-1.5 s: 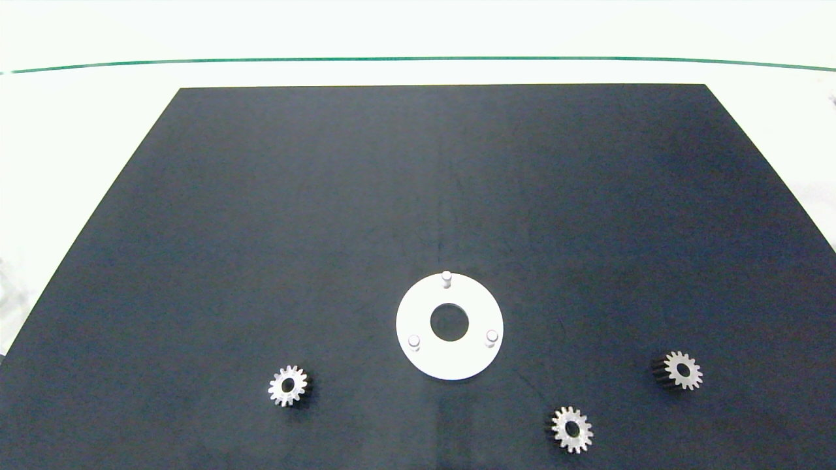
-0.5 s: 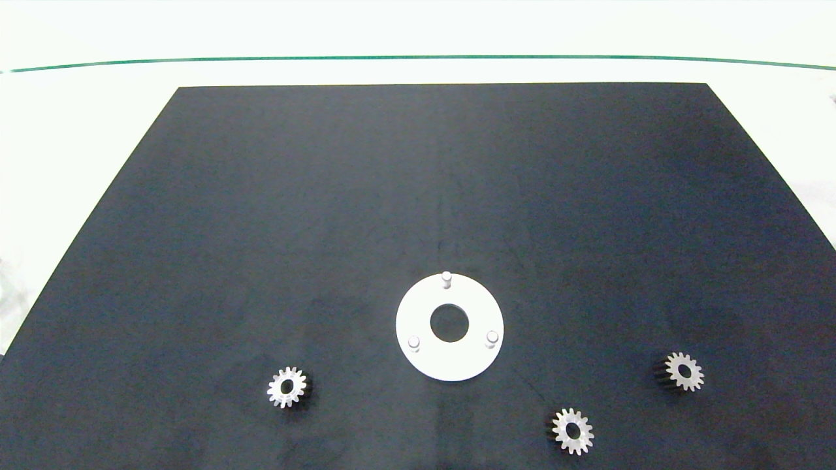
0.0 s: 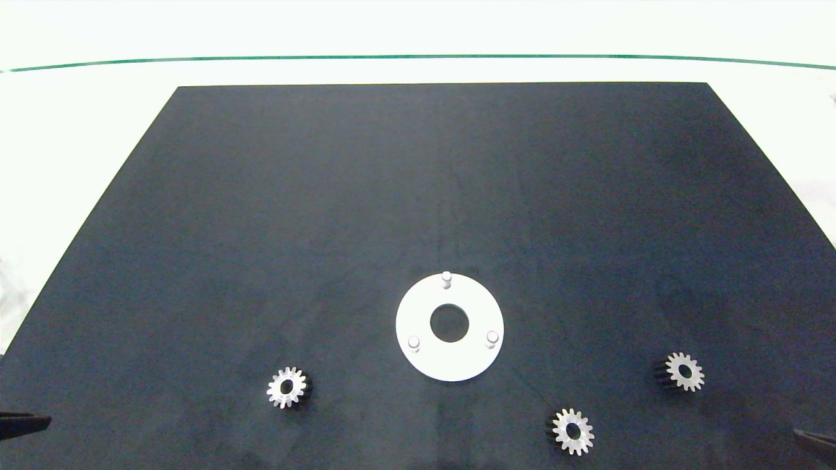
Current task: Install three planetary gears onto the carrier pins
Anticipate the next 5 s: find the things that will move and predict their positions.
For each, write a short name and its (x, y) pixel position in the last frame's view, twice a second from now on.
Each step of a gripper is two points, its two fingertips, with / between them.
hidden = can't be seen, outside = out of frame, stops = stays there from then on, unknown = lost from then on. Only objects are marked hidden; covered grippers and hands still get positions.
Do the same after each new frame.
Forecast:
robot's left gripper: (31, 422)/outside (52, 411)/outside (76, 398)/(149, 467) (82, 394)/(154, 462) (82, 396)/(154, 464) (82, 397)/(154, 465) (81, 396)/(153, 465) (81, 396)/(153, 465) (77, 396)/(151, 464) (83, 398)/(154, 469) (84, 405)/outside
robot's right gripper: (807, 433)/outside (758, 422)/outside (717, 387)/(792, 363) (681, 392)/(745, 359) (665, 388)/(724, 352) (652, 380)/(708, 348) (652, 380)/(698, 350) (657, 379)/(693, 355) (661, 377)/(689, 358) (666, 375)/(685, 362) (670, 372)/(681, 365)

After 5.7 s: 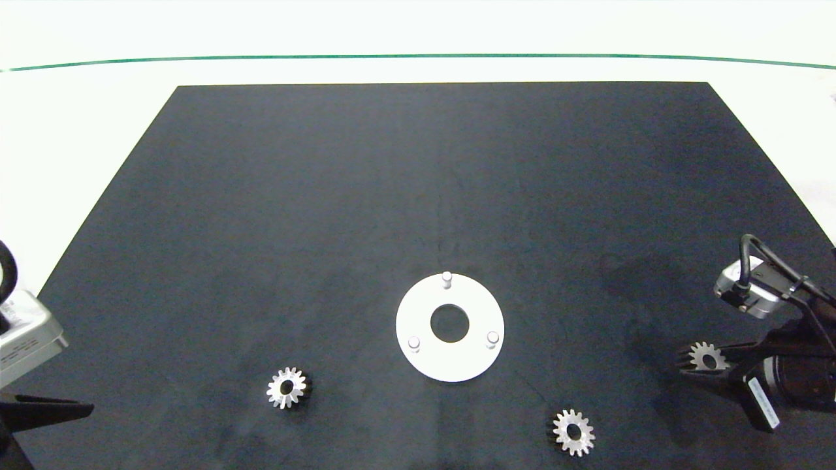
small metal gear: (703, 360) (673, 317) (623, 298) (575, 282) (537, 287) (508, 286) (481, 280) (460, 278) (452, 277) stops
robot's left gripper: (79, 409)/outside (63, 410)/outside (40, 415)/outside (12, 429)/outside outside outside outside outside outside stops
robot's right gripper: (691, 362)/(702, 354) (663, 320)/(674, 313) (614, 302)/(625, 294) (571, 284)/(582, 275) (530, 294)/(540, 284) (499, 297)/(509, 286) (472, 277)/(482, 267) (452, 275)/(462, 266) (447, 274)/(457, 264) (440, 274)/(450, 265) (440, 277)/(450, 268)

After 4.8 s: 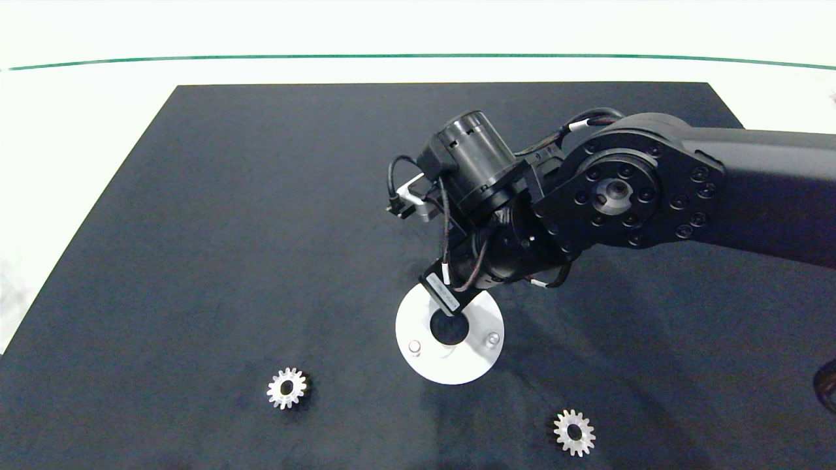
robot's right gripper: (438, 277)/(448, 268) (443, 276)/(453, 267) (445, 275)/(455, 266) (422, 295)/(474, 249) (422, 295)/(474, 249) (453, 318)/(510, 265) (492, 378)/(552, 315) (538, 458)/(597, 376) (545, 467)/(604, 388) outside/(597, 404) (540, 459)/(598, 396)

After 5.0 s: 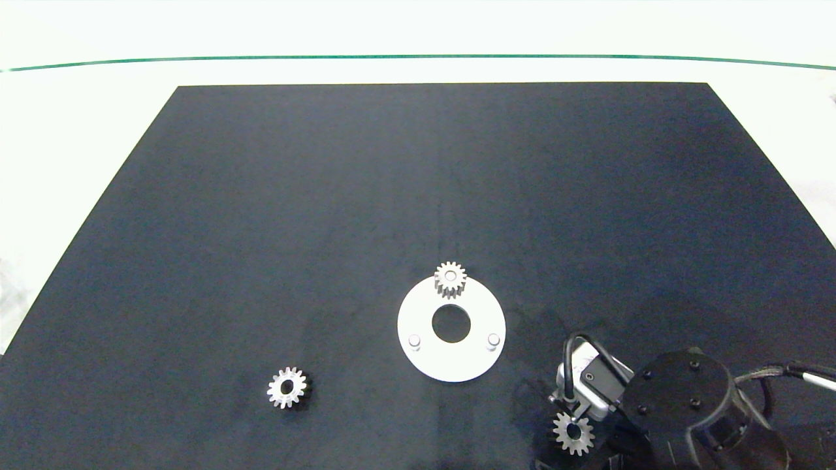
small metal gear: (571, 431) (571, 431) (571, 431) (571, 431) (571, 430) (569, 428) (571, 427) (561, 383) (531, 350) (504, 343) (495, 338)
robot's right gripper: (540, 459)/(598, 396) (538, 452)/(593, 395) (545, 448)/(591, 401) (546, 435)/(583, 399) (550, 436)/(578, 408) (553, 430)/(571, 412) (558, 426)/(569, 415) (550, 388)/(562, 377) (515, 344)/(528, 334) (491, 338)/(504, 329) (487, 338)/(499, 329)

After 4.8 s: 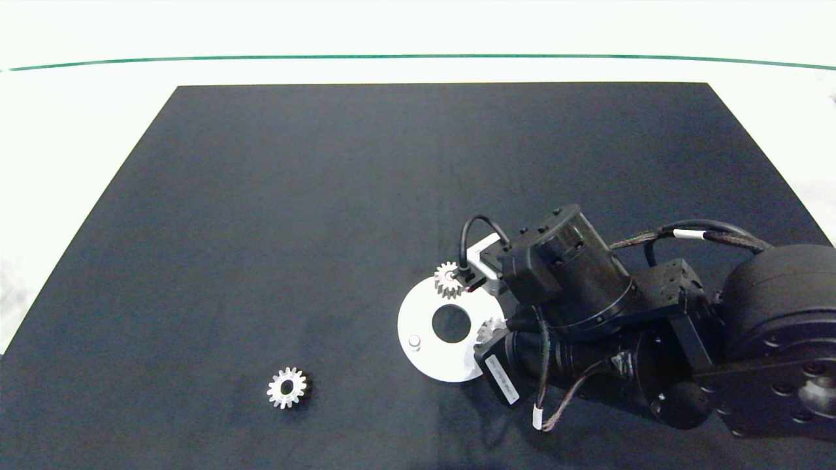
robot's left gripper: outside outside outside outside outside (112, 397)/outside (158, 400)/(224, 467) (194, 406)/outside (239, 372)/(298, 442) (261, 363)/(317, 430) (263, 359)/(319, 421)
robot's right gripper: (486, 338)/(498, 328) (488, 336)/(500, 327) (462, 359)/(524, 311) (487, 371)/(551, 320) (582, 369)/(656, 315) (726, 368)/(804, 309) (751, 370)/(829, 312) (749, 380)/(826, 321) stops

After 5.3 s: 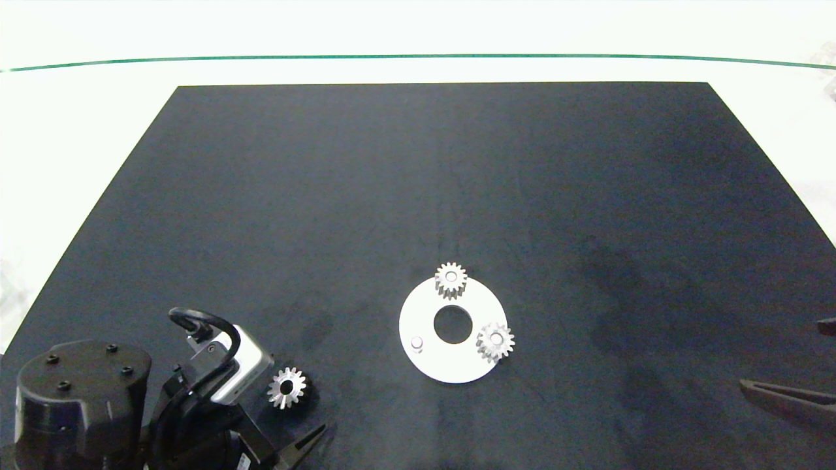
small metal gear: (290, 388) (290, 388) (290, 388) (290, 388) (293, 390) (299, 399) (301, 401) (308, 389) (323, 377) (341, 372) (371, 362)
robot's left gripper: (267, 359)/(323, 419) (267, 363)/(322, 422) (271, 367)/(318, 417) (276, 372)/(315, 414) (283, 374)/(313, 407) (289, 388)/(310, 413) (295, 394)/(308, 409) (300, 391)/(310, 402) (319, 368)/(329, 381) (334, 368)/(344, 382) (362, 348)/(372, 363)
robot's right gripper: (747, 380)/(825, 321) (746, 382)/(825, 323) (746, 382)/(824, 323) (746, 382)/(824, 323) (747, 382)/(825, 323) (746, 381)/(824, 323) (747, 381)/(825, 323) (748, 382)/(826, 323) (767, 381)/outside (803, 384)/outside (830, 390)/outside

